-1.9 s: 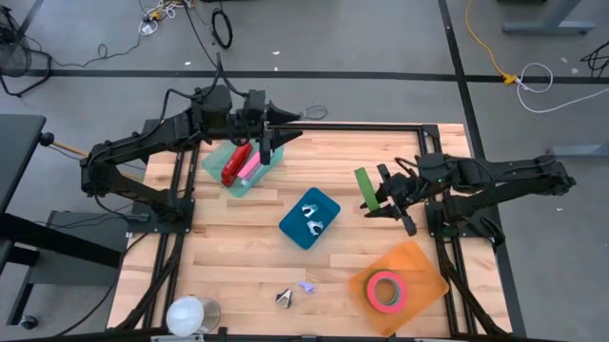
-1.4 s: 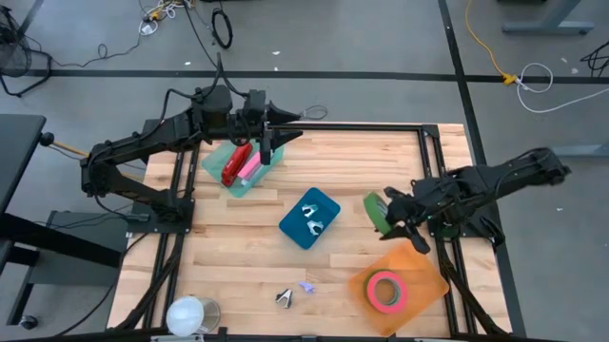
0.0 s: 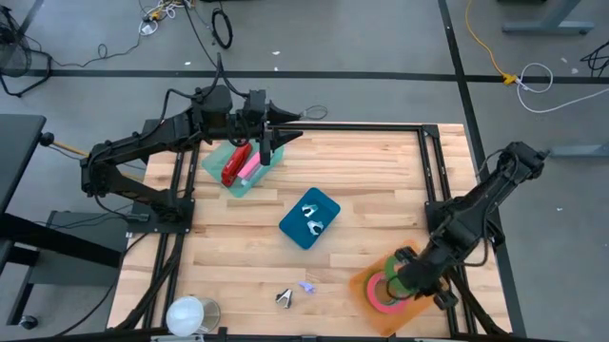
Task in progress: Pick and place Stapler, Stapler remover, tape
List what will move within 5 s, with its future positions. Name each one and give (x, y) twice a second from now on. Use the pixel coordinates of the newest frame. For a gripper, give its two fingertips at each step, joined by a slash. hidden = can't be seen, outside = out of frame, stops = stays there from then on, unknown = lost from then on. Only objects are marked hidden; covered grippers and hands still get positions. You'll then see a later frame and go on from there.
robot's right gripper: (416, 298)/(412, 293) (415, 307)/(410, 301) (418, 300)/(415, 294) (419, 303)/(414, 291) (419, 306)/(412, 287) (405, 282)/(400, 264) (391, 257)/(389, 243) (383, 241)/(380, 228) (371, 231)/(370, 219) (363, 217)/(364, 205) (361, 202)/(364, 191)

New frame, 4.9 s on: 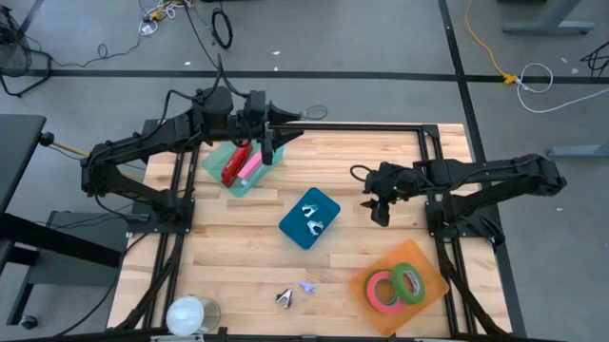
robot's left gripper: (299, 117)/(302, 132) (298, 109)/(301, 122) (307, 124)/(310, 135) (307, 149)/(310, 159) (291, 159)/(297, 170) (279, 171)/(284, 182) (287, 210)/(286, 222) (284, 245)/(284, 259) (285, 260)/(288, 274) (278, 276)/(283, 288) (274, 284)/(281, 296)
robot's right gripper: (361, 205)/(364, 193) (361, 198)/(363, 187) (358, 191)/(360, 180) (356, 190)/(359, 179) (352, 184)/(355, 173) stops

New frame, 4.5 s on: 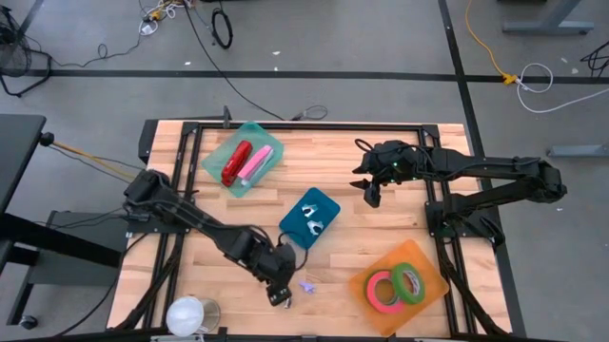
black and silver staple remover: (285, 298) hidden hidden hidden hidden hidden hidden hidden hidden (290, 292) (298, 282)
robot's left gripper: (278, 276)/(283, 288) (274, 284)/(281, 296) (275, 287)/(282, 299) (275, 288)/(282, 300) (276, 290)/(283, 301) (274, 293)/(279, 301) (275, 294)/(278, 298) (276, 295)/(277, 297) (278, 294)/(278, 294) (284, 290)/(284, 290) (291, 282)/(291, 282)

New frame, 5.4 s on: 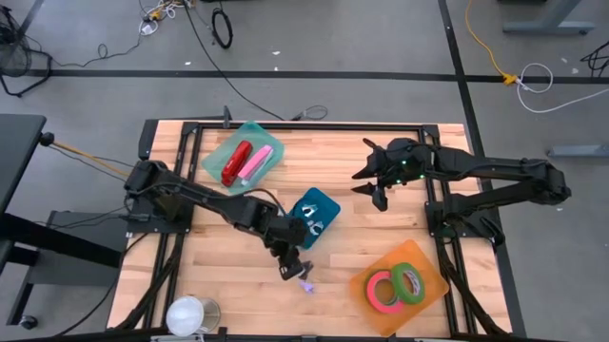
black and silver staple remover: (304, 270) (312, 242) (310, 231) (305, 225) (301, 219) (296, 226) stops
robot's left gripper: (298, 263)/(298, 263) (306, 238)/(306, 238) (310, 214)/(310, 214) (300, 213)/(300, 213) (299, 213)/(299, 213) (299, 209)/(301, 221) (300, 231)/(298, 242) (297, 263)/(292, 275) (302, 277)/(298, 290) (301, 275)/(297, 287) (306, 278)/(301, 290)
robot's right gripper: (352, 190)/(353, 179) (358, 184)/(358, 172) (359, 183)/(359, 172) (359, 179)/(360, 167) (358, 175)/(361, 164) (358, 175)/(361, 164) (359, 176)/(361, 164) (359, 183)/(360, 172) (361, 189)/(361, 178) stops

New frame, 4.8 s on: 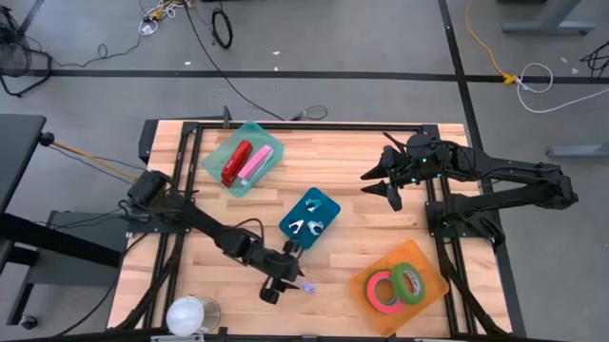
purple staple remover: (307, 287) (307, 287) (307, 287) (309, 288) (311, 288) (313, 289) (324, 268) (327, 238) hidden hidden hidden
robot's left gripper: (303, 277)/(299, 288) (306, 279)/(301, 290) (307, 281)/(302, 292) (306, 281)/(303, 290) (306, 283)/(304, 287) (310, 285)/(308, 289) (320, 270)/(319, 274) (324, 230)/(324, 234) (314, 210)/(314, 214) (312, 209)/(313, 212) (319, 207)/(319, 212)

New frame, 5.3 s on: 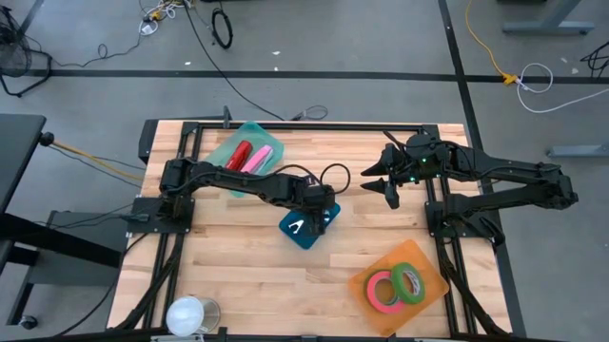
robot's left gripper: (320, 205)/(322, 214) (325, 203)/(326, 204) (310, 193)/(310, 193) (300, 181)/(300, 182) (299, 181)/(299, 181) (299, 177)/(299, 178) stops
robot's right gripper: (361, 186)/(362, 175) (357, 179)/(357, 173) (355, 165)/(355, 165) (365, 175)/(365, 174) (382, 176)/(382, 176) (392, 179)/(392, 179) (398, 188)/(398, 188) (394, 197)/(394, 197) (389, 203)/(389, 203) (384, 208)/(384, 208) (381, 203)/(381, 203)

